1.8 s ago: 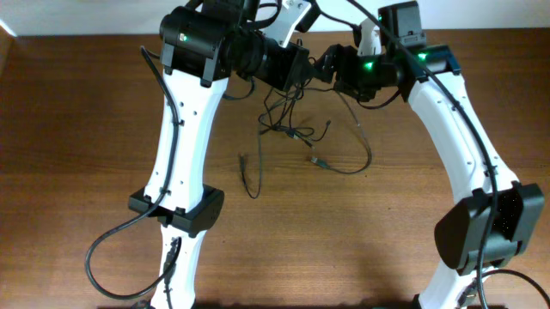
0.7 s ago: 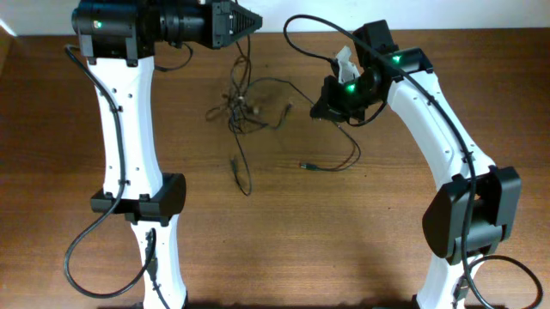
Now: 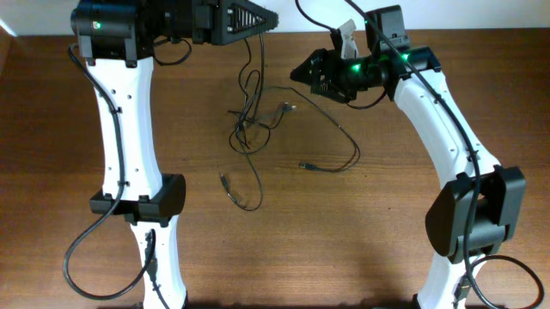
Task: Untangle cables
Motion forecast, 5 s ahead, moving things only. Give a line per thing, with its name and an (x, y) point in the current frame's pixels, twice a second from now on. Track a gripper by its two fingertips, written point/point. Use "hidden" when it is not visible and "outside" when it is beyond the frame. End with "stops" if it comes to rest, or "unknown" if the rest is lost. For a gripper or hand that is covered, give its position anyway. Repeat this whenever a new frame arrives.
thick black USB cable: (284, 116) (281, 121) (288, 130) (324, 148) (337, 126) (380, 84) (334, 141) (304, 148) (303, 143) stops
short black cable with silver plug: (256, 142) (256, 146) (262, 154) (294, 169) (323, 147) (361, 99) (326, 154) (305, 174) stops
long thin black cable: (253, 107) (252, 107) (252, 106) (248, 101) (232, 104) (254, 75) (244, 125) (232, 141) (230, 142) (227, 139) (225, 137)
robot's left gripper: (274, 18)/(274, 18) (271, 7)/(271, 7) outside outside (125, 46)/(125, 46) (127, 57)/(127, 57) (172, 51)/(180, 50) (146, 27)/(185, 32) (212, 68)/(237, 72) (254, 155)/(270, 158) (266, 175)/(284, 178)
robot's right gripper: (292, 76)/(310, 88) (256, 83)/(279, 99) (261, 103)/(275, 110) (327, 112)/(327, 112) (336, 95)/(336, 95) (424, 37)/(424, 37) (318, 111)/(325, 112) (301, 113)/(339, 115) (366, 83)/(399, 100) (360, 93)/(396, 106) (362, 93)/(398, 106)

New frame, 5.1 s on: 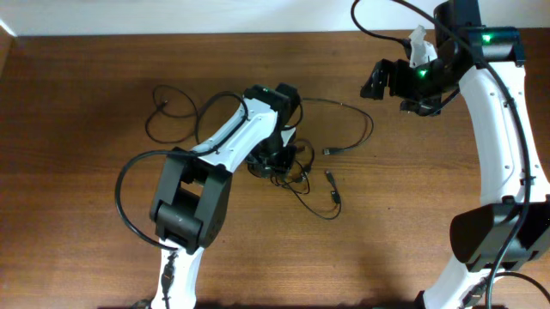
thick black USB cable: (305, 142) (308, 142) (314, 120) (315, 106) (308, 103) (301, 100) (294, 101) (284, 96) (249, 107) (241, 105) (241, 96)
short black cable with silver plug: (302, 176) (307, 178) (314, 139) (316, 117) (310, 120) (304, 123) (299, 126) (297, 136) (297, 144) (291, 146) (307, 140)
long thin black cable: (225, 137) (225, 137) (229, 127) (231, 121) (228, 122) (225, 124) (222, 126) (219, 131) (217, 139) (216, 138) (229, 135)
robot's left gripper: (267, 178)/(282, 181) (276, 179)/(278, 179) (283, 79)/(283, 79) (266, 42)/(266, 42) (264, 24)/(264, 24) (262, 18)/(262, 18) (261, 26)/(261, 26) (220, 15)/(220, 15) (175, 29)/(175, 29) (168, 29)/(168, 29) (131, 27)/(131, 27)
robot's right gripper: (362, 93)/(398, 106) (362, 93)/(398, 106) (354, 77)/(387, 87) (313, 68)/(339, 77) (288, 73)/(306, 78) (286, 69)/(303, 74) (270, 82)/(283, 89) (280, 103)/(280, 103) (291, 107)/(297, 108) (258, 137)/(273, 139) (263, 153)/(264, 153)

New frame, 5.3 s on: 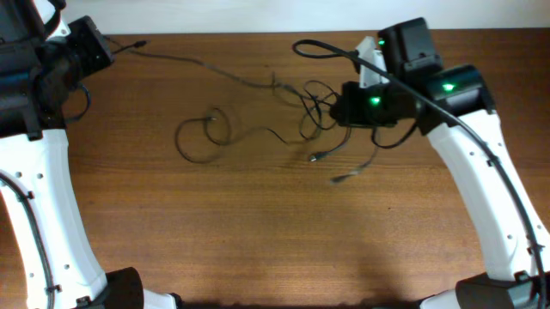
thick black USB cable: (249, 86) (262, 100) (286, 111) (309, 124) (309, 121) (280, 96) (244, 66) (207, 77) (195, 79) (194, 77) (202, 83)
short black cable with silver plug: (335, 129) (355, 127) (365, 121) (365, 122) (365, 122) (347, 115) (324, 106) (335, 118) (337, 132) (336, 144) (337, 157)
long thin black cable: (249, 130) (270, 139) (283, 146) (285, 148) (285, 148) (274, 145) (261, 140) (265, 150) (269, 156) (273, 161) (284, 167)
robot's left gripper: (94, 43)/(94, 43) (104, 68)/(104, 68) (168, 64)/(189, 67) (257, 82)/(277, 98) (310, 117)/(312, 121) (233, 37)/(233, 37) (173, 7)/(173, 7) outside outside outside outside
robot's right gripper: (331, 112)/(331, 112) (354, 103)/(354, 103) (366, 96)/(366, 96) (365, 97)/(365, 97) (365, 97)/(365, 97) (353, 102)/(353, 102) (347, 123)/(347, 123) (357, 118)/(357, 118) (356, 116)/(357, 116) (324, 104)/(356, 107) (256, 135)/(283, 130)

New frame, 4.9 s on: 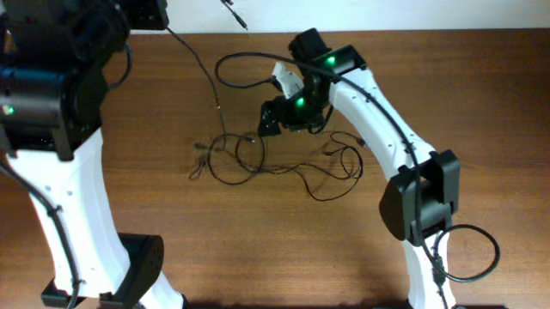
thick black USB cable: (205, 82) (193, 86) (184, 86) (190, 79) (173, 42) (61, 36) (82, 164) (87, 177) (106, 160) (127, 169) (136, 170)
short black cable with silver plug: (339, 154) (328, 163) (318, 164) (326, 160) (351, 146) (351, 149) stops
robot's left gripper: outside outside outside outside outside outside outside outside (2, 95)/(2, 95) (72, 176)/(111, 156) (110, 181)/(132, 165)
robot's right gripper: (259, 133)/(288, 128) (224, 146)/(246, 136) (219, 165)/(232, 157) (244, 160)/(244, 160) (338, 131)/(338, 131) (344, 138)/(344, 138) stops

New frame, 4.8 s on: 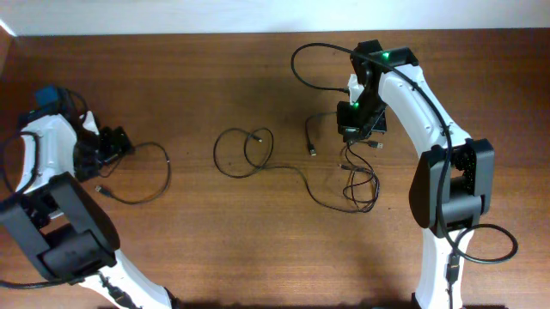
thick black USB cable: (136, 170) (137, 169) (73, 187) (69, 187) (56, 201) (49, 209) (53, 207) (58, 205) stops
short black cable with silver plug: (351, 153) (351, 153) (351, 153) (351, 153) (348, 153) (344, 152) (340, 151) (336, 150) (328, 148) (319, 145) (309, 142)
long thin black cable: (288, 169) (288, 169) (288, 169) (288, 169) (288, 169) (288, 168) (288, 167) (288, 165) (282, 161) (274, 157) (266, 152)
robot's left gripper: (102, 176)/(134, 155) (117, 187)/(125, 181) (51, 234)/(53, 231) (41, 225)/(56, 187) (41, 156)/(64, 132) (174, 102)/(215, 102) (269, 119)/(297, 131) (325, 157)/(345, 172) (332, 163)/(339, 169) (311, 132)/(311, 132) (282, 105)/(282, 105)
robot's right gripper: (345, 140)/(345, 140) (345, 140)/(345, 140) (345, 139)/(346, 139) (345, 139)/(346, 139) (345, 139)/(345, 139) (326, 112)/(360, 111) (395, 101)/(431, 113) (419, 110)/(456, 125) stops

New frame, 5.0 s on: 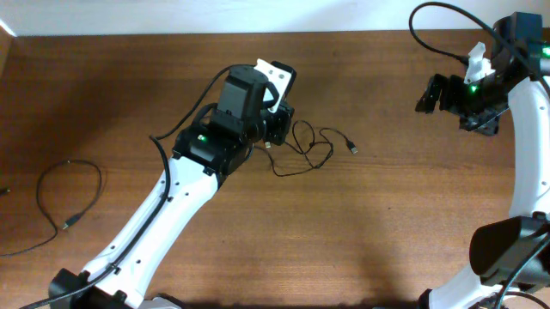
short black cable with silver plug: (309, 142) (290, 122) (271, 102) (256, 86) (253, 86) (250, 86) (241, 77) (236, 67) (241, 64) (232, 86) (146, 88)
long thin black cable: (266, 152) (253, 145) (239, 138) (228, 133) (228, 133) (228, 133) (227, 130) (228, 128) (232, 129) (344, 161) (354, 169)
robot's left gripper: (282, 105)/(282, 105) (281, 107)/(281, 107) (279, 106)/(279, 106) (258, 25)/(258, 25) (256, 33)/(256, 33) (249, 6)/(249, 6) outside outside outside (152, 17)/(152, 17) outside
robot's right gripper: (417, 108)/(458, 124) (417, 108)/(458, 124) (417, 108)/(458, 124) (417, 108)/(458, 124) (417, 108)/(458, 124) (404, 89)/(438, 110) (278, 88)/(308, 94) (246, 112)/(270, 106) (266, 106)/(266, 106) (415, 123)/(415, 123) (438, 138)/(438, 138)

